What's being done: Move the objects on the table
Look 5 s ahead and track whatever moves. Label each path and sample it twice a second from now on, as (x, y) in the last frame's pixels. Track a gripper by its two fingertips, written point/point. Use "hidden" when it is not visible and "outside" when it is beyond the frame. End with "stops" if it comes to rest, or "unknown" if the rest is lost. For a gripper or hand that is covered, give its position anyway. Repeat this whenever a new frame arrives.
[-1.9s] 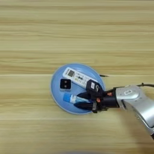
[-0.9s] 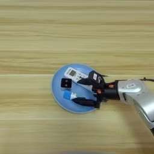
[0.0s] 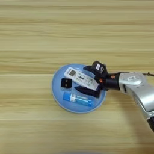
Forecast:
white remote control: (82, 79) (81, 79) (82, 78) (89, 70) (96, 62) (102, 57) (104, 61) (105, 64) stops
black two-finger gripper: (83, 69)/(74, 88) (83, 72)/(75, 87) (84, 73)/(78, 85) (91, 65)/(84, 77) (97, 58)/(91, 68) (103, 53)/(96, 61) (105, 58)/(98, 66) (107, 54)/(97, 64) (103, 43)/(90, 57) (91, 41)/(79, 59) (79, 56)/(69, 77)

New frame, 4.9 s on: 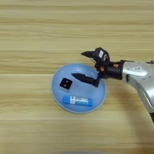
small clear box with black top: (66, 84) (66, 84) (66, 84) (66, 84) (66, 81) (68, 66) (90, 45) (108, 44) (121, 47) (123, 54) (123, 57)
black two-finger gripper: (81, 54)/(71, 74) (72, 66)/(63, 86) (69, 72)/(62, 90) (67, 77)/(61, 92) (67, 76)/(62, 88) (70, 61)/(64, 72) (92, 41)/(85, 50) (111, 41)/(103, 48) (124, 44)/(115, 50) (126, 52)/(118, 58) (126, 55)/(118, 60)

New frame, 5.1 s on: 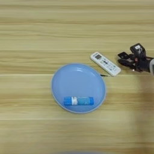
small clear box with black top: (123, 57) (122, 60) (122, 61) hidden hidden (122, 61) stops
blue glue stick: (79, 101) (79, 101) (79, 101) (79, 101) (79, 101) (79, 101) (79, 101) (79, 99) (78, 96) (78, 95) (79, 91)
black two-finger gripper: (126, 55)/(118, 60) (127, 53)/(115, 60) (121, 35)/(106, 46) (107, 42)/(96, 59) (93, 49)/(87, 72) (81, 65)/(81, 91) (78, 77)/(79, 103) (78, 83)/(79, 103) (78, 88)/(79, 101) (78, 91)/(78, 100) (79, 87)/(79, 96)

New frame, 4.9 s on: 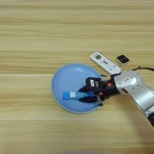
blue glue stick: (78, 96) (84, 75) (104, 60) (115, 63) (123, 76) (125, 93) (125, 91) stops
black two-finger gripper: (78, 91)/(78, 100) (84, 71)/(83, 80) (105, 57)/(104, 65) (117, 60)/(115, 68) (125, 74)/(123, 82) (126, 89)/(125, 98) (125, 87)/(126, 97) (119, 70)/(118, 87) (110, 52)/(105, 71) (100, 48)/(92, 65) (90, 56)/(82, 73)

